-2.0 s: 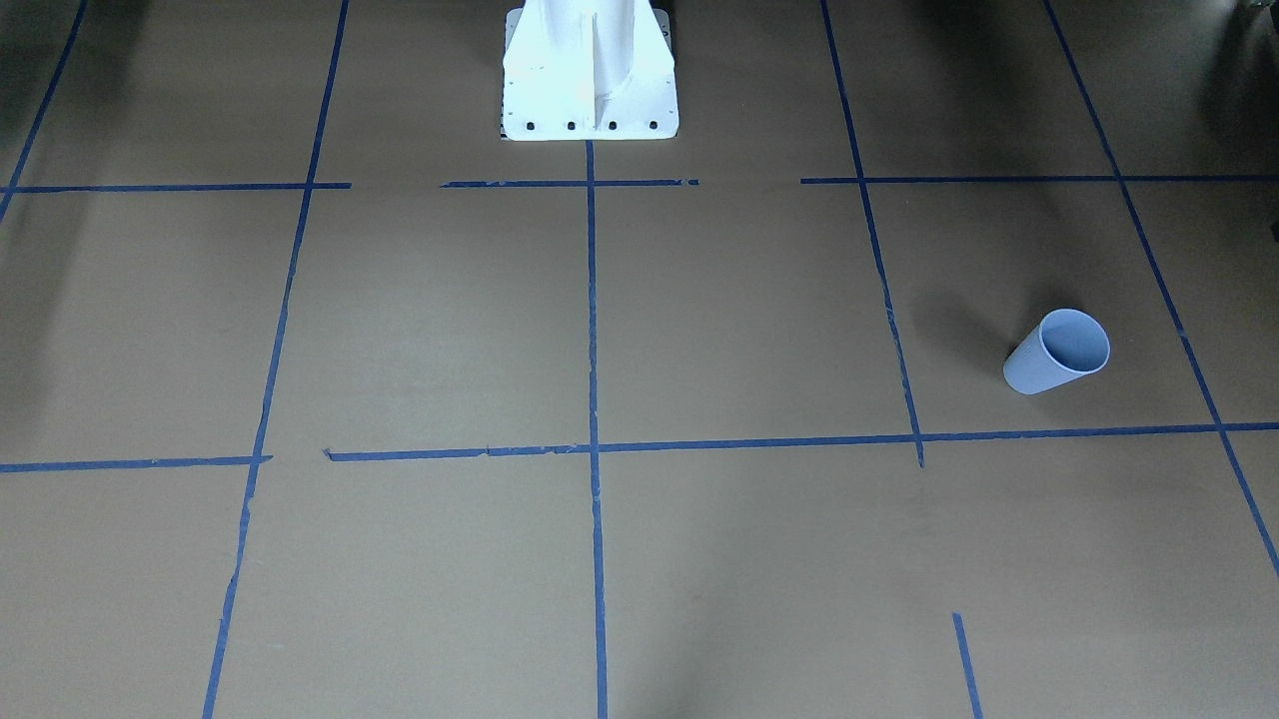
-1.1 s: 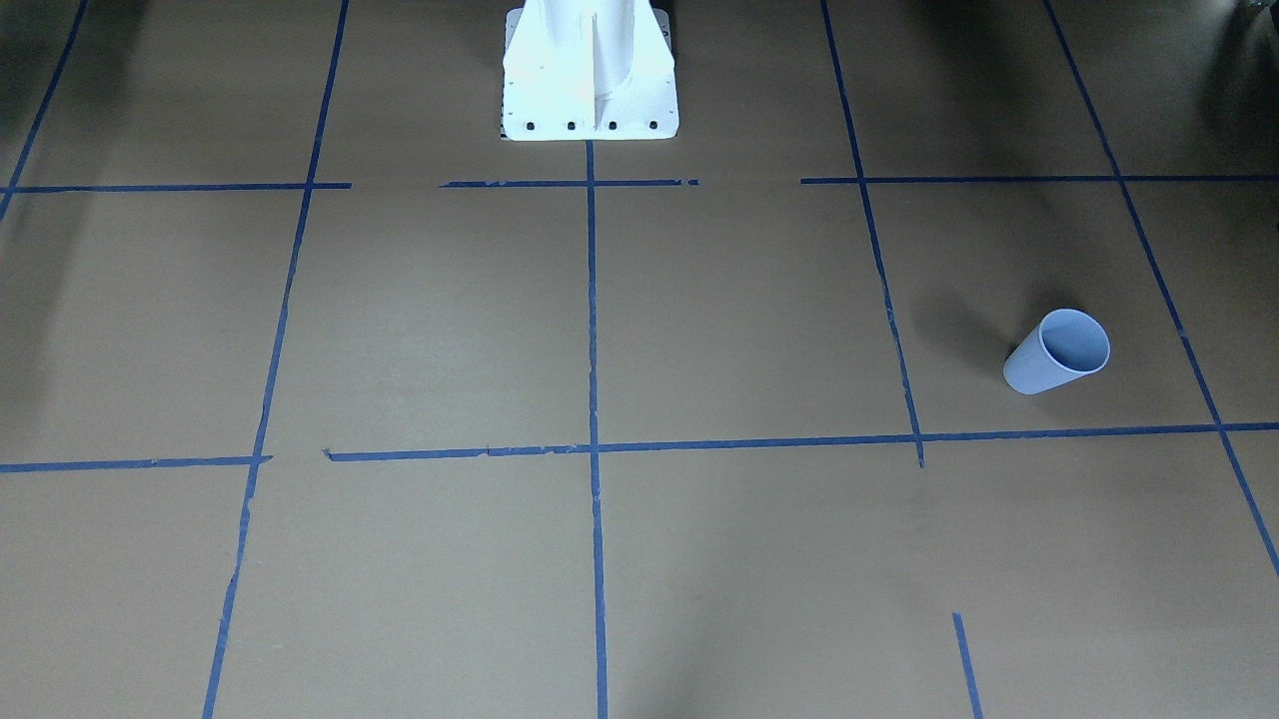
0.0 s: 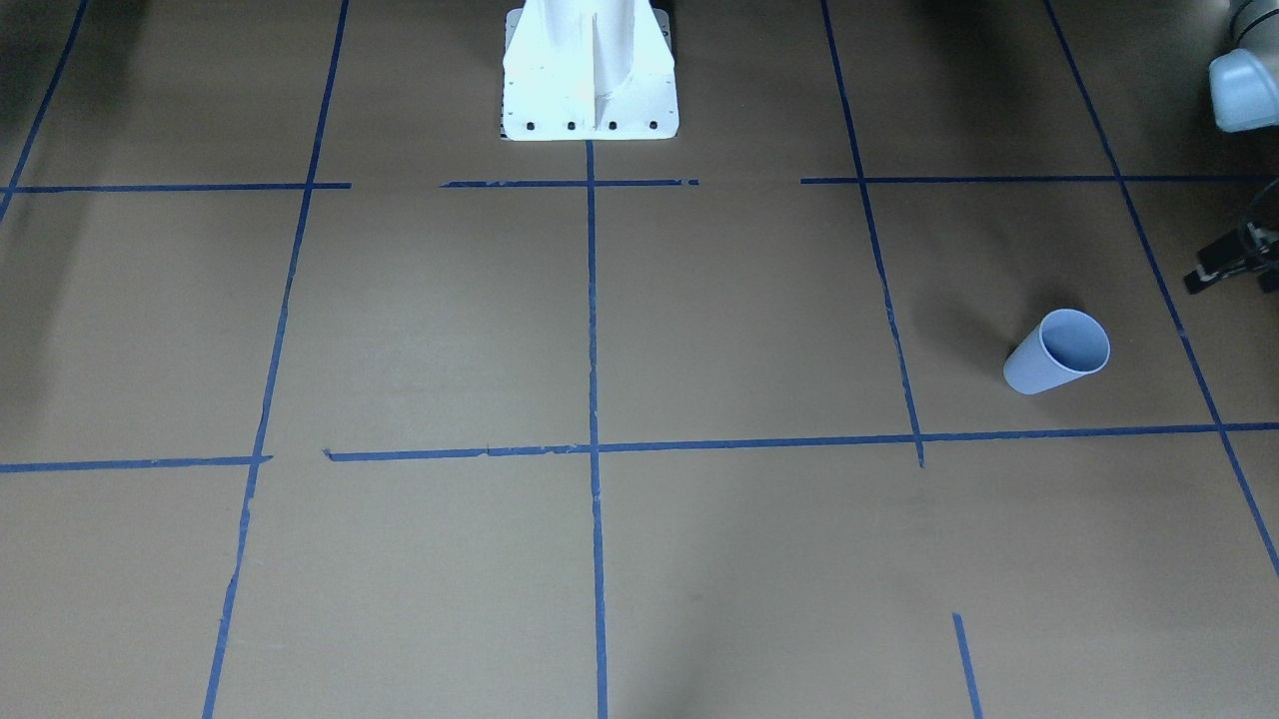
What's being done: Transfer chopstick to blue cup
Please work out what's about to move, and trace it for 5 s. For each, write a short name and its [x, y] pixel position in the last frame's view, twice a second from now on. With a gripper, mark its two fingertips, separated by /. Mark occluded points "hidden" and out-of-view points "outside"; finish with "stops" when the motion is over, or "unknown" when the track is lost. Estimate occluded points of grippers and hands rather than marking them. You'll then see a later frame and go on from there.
blue cup: [1057, 352] [1057, 352] [1035, 358] [1010, 365] [933, 358] [757, 323] [636, 305] [605, 313] stops
robot's left gripper: [1266, 284]/[1196, 284] [1165, 317]/[1099, 323] [1118, 333]/[1057, 336] [1072, 351]/[1062, 352] [969, 357]/[966, 357] [765, 310]/[761, 310] [660, 303]/[657, 303] [633, 313]/[630, 313] [627, 314]/[621, 313] [650, 304]/[605, 300] [749, 291]/[672, 285]

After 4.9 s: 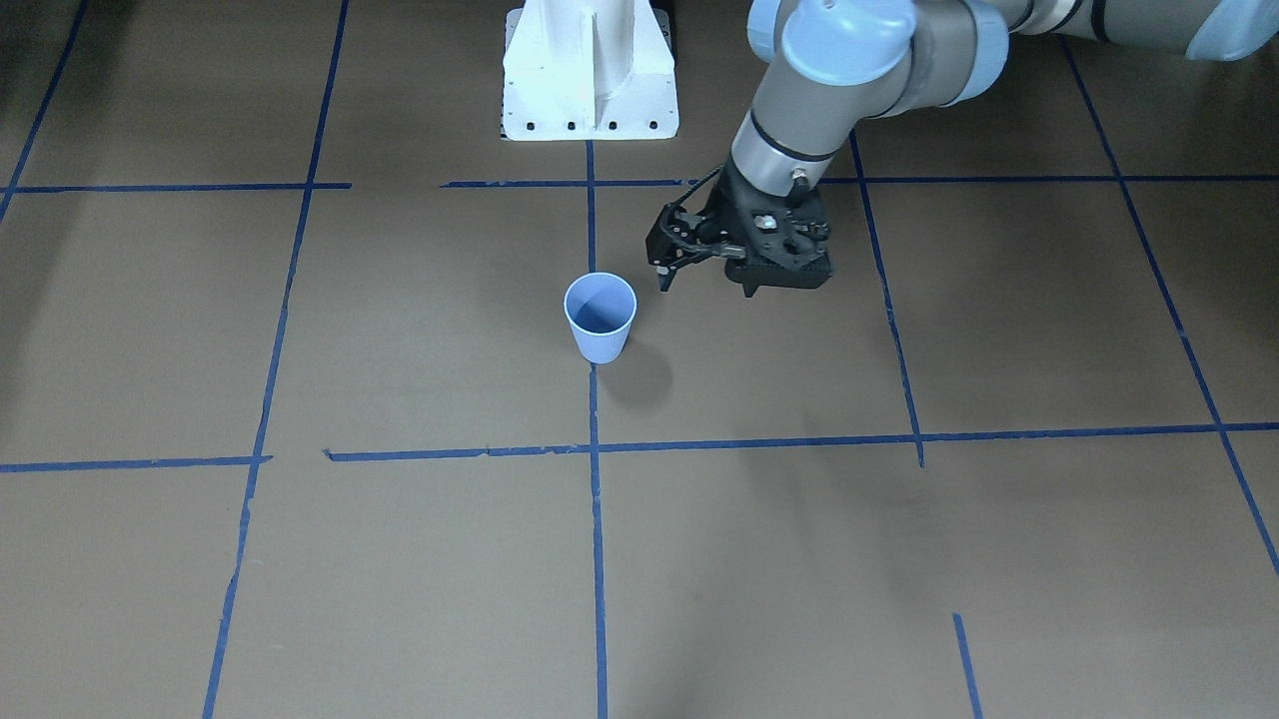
robot's left gripper: [741, 291]/[664, 285] [761, 290]/[684, 286] [761, 290]/[684, 285] [760, 289]/[684, 284] [760, 285]/[683, 279] [761, 282]/[684, 276] [762, 282]/[685, 276] stops

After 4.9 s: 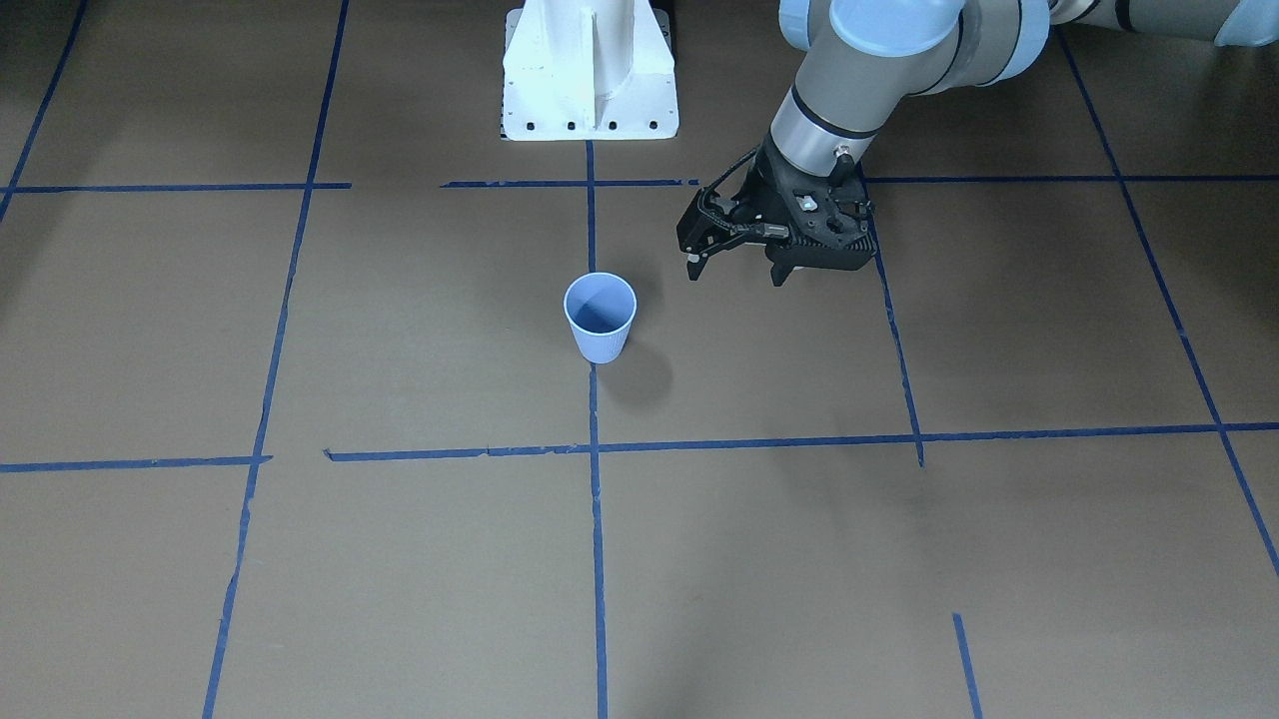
pink chopstick: hidden hidden hidden hidden [574, 264] [574, 273] [574, 290] [574, 307] [574, 322] stops
robot's left gripper: [770, 281]/[694, 275] [780, 283]/[703, 278] [803, 291]/[726, 287] [885, 319]/[806, 317] [912, 326]/[832, 326] [912, 326]/[832, 324] [911, 325]/[831, 324] [925, 327]/[845, 326] [1065, 335]/[982, 326] outside/[1192, 295] outside
robot's right gripper: outside outside outside [310, 304]/[302, 310] [528, 247]/[521, 252] [554, 256]/[547, 261] [561, 269]/[555, 273] [561, 261]/[512, 284] [414, 308]/[328, 330] [102, 394]/outside outside

